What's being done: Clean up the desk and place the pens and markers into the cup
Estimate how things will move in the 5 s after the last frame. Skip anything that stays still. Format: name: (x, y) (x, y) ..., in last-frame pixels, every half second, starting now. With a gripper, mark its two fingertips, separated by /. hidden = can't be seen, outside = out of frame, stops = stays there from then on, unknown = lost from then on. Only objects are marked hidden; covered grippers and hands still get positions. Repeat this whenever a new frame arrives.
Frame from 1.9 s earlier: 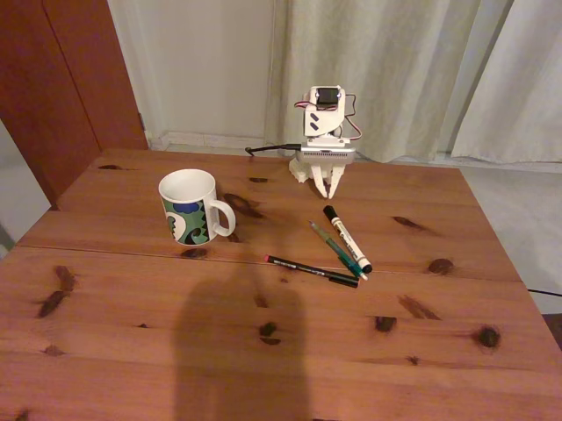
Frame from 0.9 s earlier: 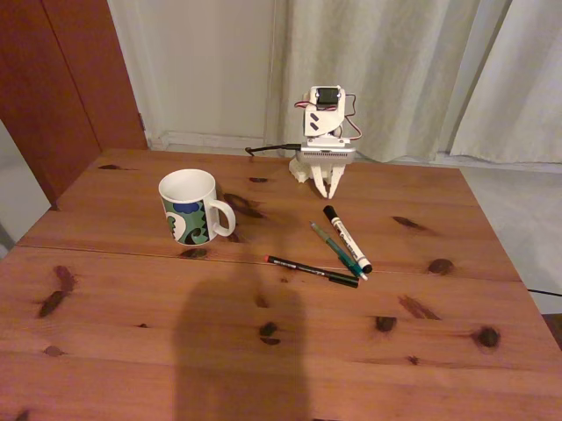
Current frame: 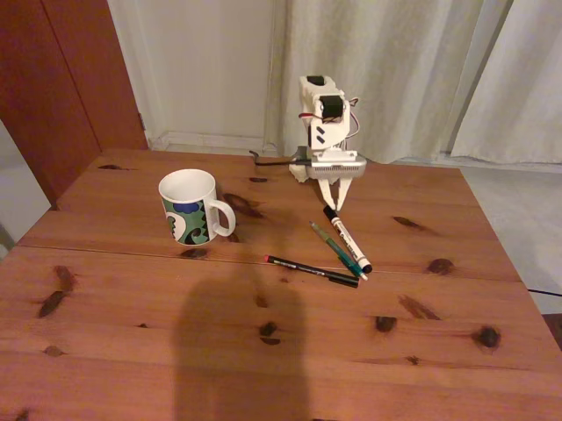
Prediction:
teal mechanical pencil: (338, 250) (338, 250) (338, 250) (338, 250) (338, 250) (338, 250) (338, 250) (338, 250) (338, 250) (326, 250) (314, 251)
black pen with red ends: (313, 271) (313, 271) (313, 271) (313, 271) (313, 271) (313, 271) (313, 271) (313, 271) (313, 271) (304, 277) (295, 284)
gripper: (337, 209)/(337, 209) (346, 201)/(346, 201) (353, 213)/(353, 213) (355, 227)/(355, 227) (354, 228)/(349, 228) (348, 232)/(338, 232) (346, 234)/(337, 234) (354, 233)/(345, 233) (349, 232)/(340, 232) (345, 233)/(336, 233) (346, 236)/(341, 236)

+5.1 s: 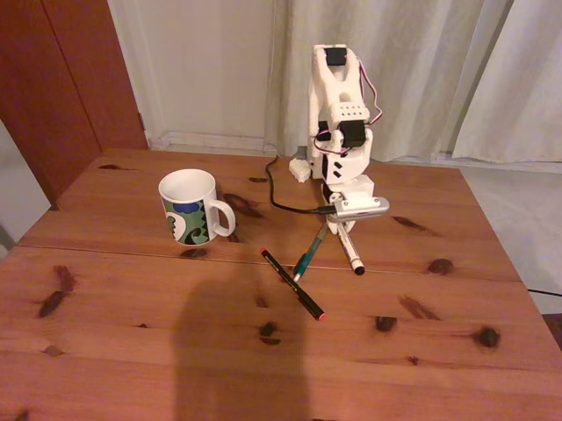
white marker with black cap: (346, 240) (319, 223) (275, 186) (213, 146) (186, 153) (165, 145) (152, 149) (157, 164) (162, 173) (163, 178) (168, 185)
gripper: (346, 236)/(342, 236) (328, 227)/(323, 226) (281, 190)/(276, 190) (230, 168)/(226, 168) (200, 171)/(197, 169) (177, 155)/(175, 154) (160, 169)/(158, 167) (168, 180)/(167, 178) (172, 184)/(170, 182) (171, 184)/(168, 180) (187, 195)/(187, 195)

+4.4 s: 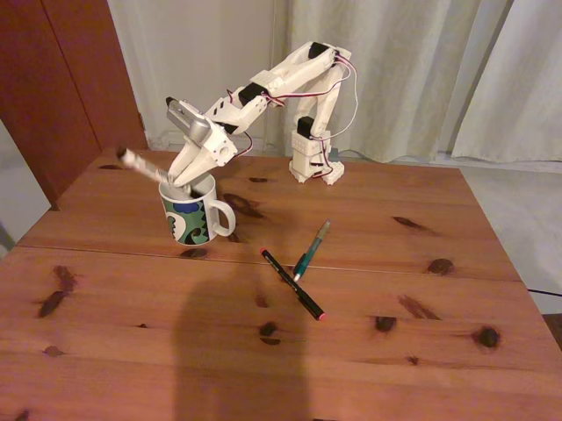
white marker with black cap: (162, 176) (167, 184) (172, 191) stops
gripper: (171, 184)/(168, 181) (181, 192)/(180, 191) (234, 183)/(234, 183) (297, 195)/(297, 195) (323, 225)/(323, 225) (319, 236)/(319, 236) (318, 245)/(318, 245) (322, 247)/(312, 244) (321, 253)/(312, 251) stops

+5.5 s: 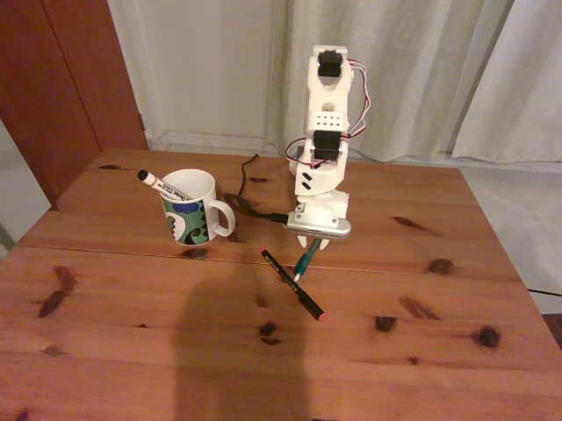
teal mechanical pencil: (312, 251) (315, 254) (298, 235) (248, 203) (194, 173) (165, 157) (152, 151) (158, 159) (163, 168) (166, 174) (173, 180)
gripper: (320, 252)/(311, 250) (319, 255)/(317, 255) (313, 244)/(310, 244) (254, 208)/(251, 208) (196, 176)/(194, 176) (162, 164)/(161, 163) (149, 153)/(149, 153) (164, 173)/(163, 172) (166, 174)/(165, 173) (169, 179)/(169, 178) (172, 182)/(171, 180)

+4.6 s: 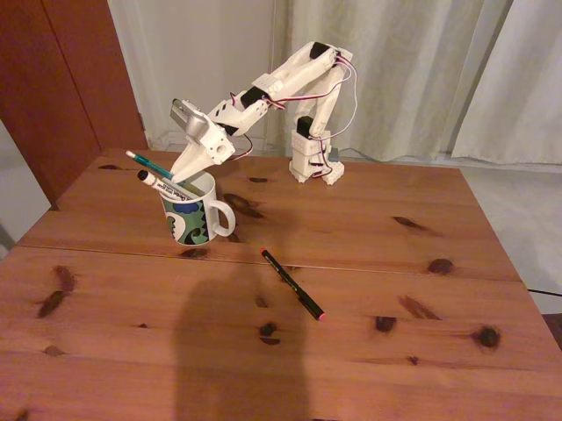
gripper: (169, 179)/(169, 178) (176, 186)/(175, 184) (181, 178)/(181, 178) (178, 161)/(178, 161) (267, 198)/(267, 198) (307, 248)/(307, 248) (326, 254)/(326, 254) (314, 261)/(293, 257) (300, 281)/(280, 276) (299, 279)/(283, 277) (299, 276)/(284, 276)

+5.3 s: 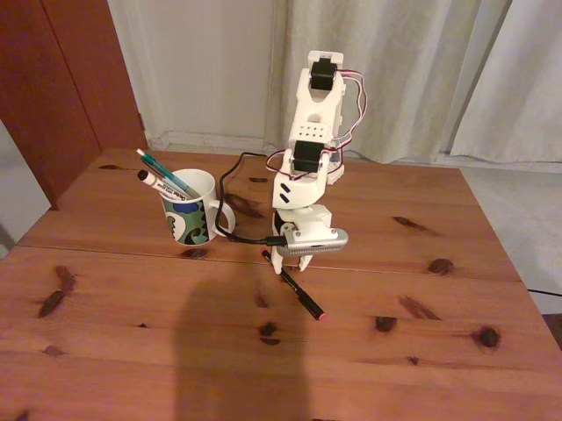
black pen with red ends: (293, 285) (293, 285) (289, 288) (263, 265) (220, 225) (176, 184) (160, 171) (163, 176) (166, 182) stops
gripper: (300, 273)/(286, 273) (288, 272)/(275, 272) (285, 271)/(282, 271) (265, 258)/(261, 258) (234, 213)/(231, 212) (184, 188)/(182, 187) (187, 168)/(186, 167) (174, 155)/(174, 154) (169, 158)/(168, 157) (168, 159)/(165, 155) (236, 179)/(236, 178)

